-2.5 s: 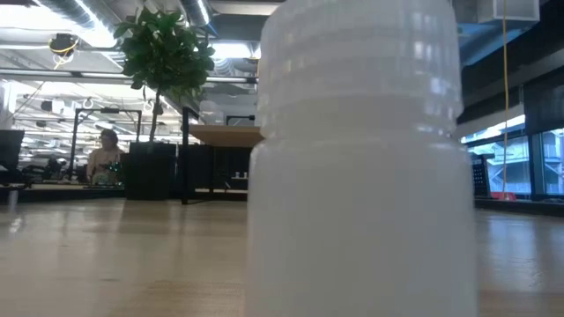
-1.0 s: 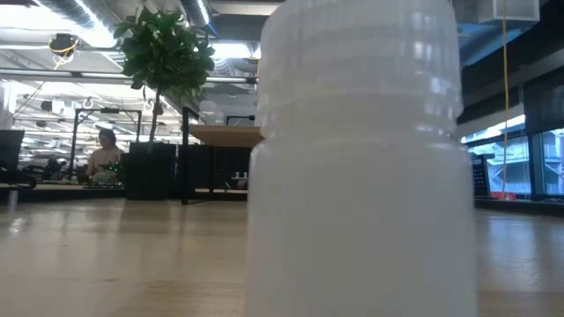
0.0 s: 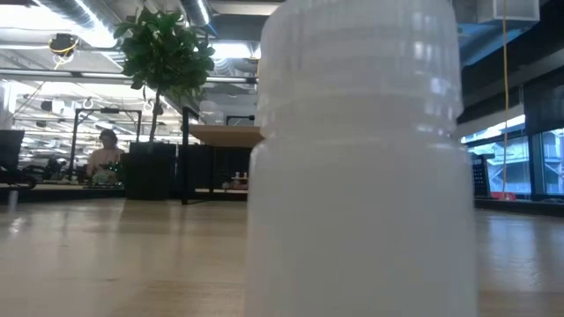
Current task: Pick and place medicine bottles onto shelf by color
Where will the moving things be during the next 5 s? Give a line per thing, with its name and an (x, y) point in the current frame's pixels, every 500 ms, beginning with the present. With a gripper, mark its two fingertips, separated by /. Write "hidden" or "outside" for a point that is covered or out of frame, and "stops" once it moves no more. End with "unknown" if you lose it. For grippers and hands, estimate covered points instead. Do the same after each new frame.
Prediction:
robot's left gripper: outside outside outside outside outside outside outside outside (49, 109)/(43, 104) (237, 108)/(239, 104) (267, 138)/(269, 138)

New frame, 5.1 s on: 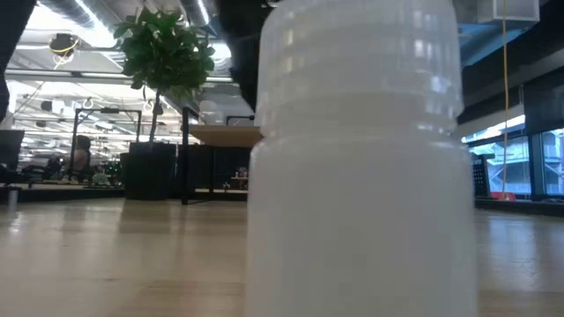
robot's left gripper: (277, 136)/(278, 136) (286, 166)/(286, 167) (284, 178)/(284, 180) (284, 178)/(284, 180) (284, 179)/(283, 180) (283, 179)/(283, 181) (282, 182)/(281, 185) (282, 176)/(281, 183) (262, 124)/(264, 123) (214, 50)/(215, 38) (167, 9)/outside

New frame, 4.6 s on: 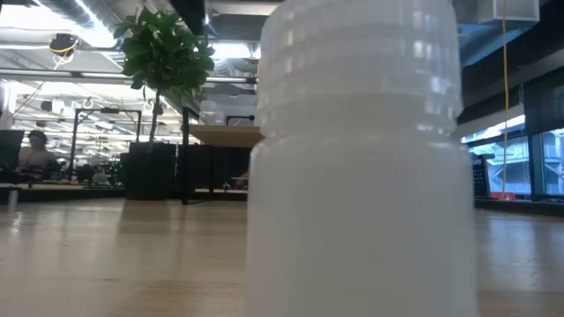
robot's left gripper: (202, 38)/(203, 25) (161, 4)/outside outside outside outside outside stops
robot's right gripper: outside outside outside (311, 103)/(292, 103) (294, 142)/(279, 141) (290, 158)/(272, 154) (291, 168)/(273, 164) (295, 192)/(277, 186) (291, 190)/(279, 187) (295, 190)/(285, 188) (314, 106)/(305, 109)

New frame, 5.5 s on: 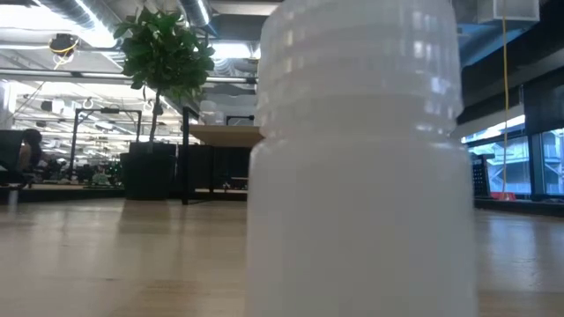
robot's right gripper: (357, 63)/(355, 66) (368, 84)/(370, 86) (375, 100)/(377, 102) (367, 92)/(370, 95) (369, 105)/(372, 107) (371, 107)/(375, 109) (370, 114)/(373, 115) (371, 114)/(374, 115) (369, 114)/(374, 116) (370, 114)/(375, 116) (371, 110)/(376, 112)

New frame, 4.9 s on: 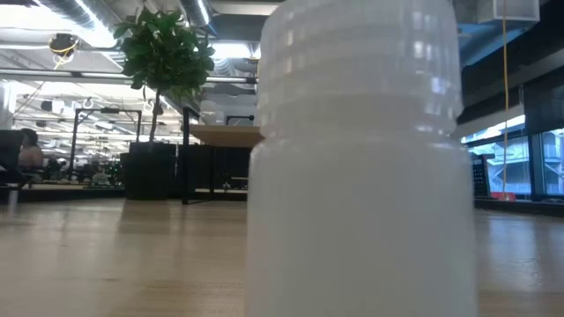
robot's right gripper: (371, 113)/(376, 114) (371, 86)/(377, 89) (341, 48)/(337, 56) (368, 12)/(357, 28) outside/(414, 10) outside outside outside stops

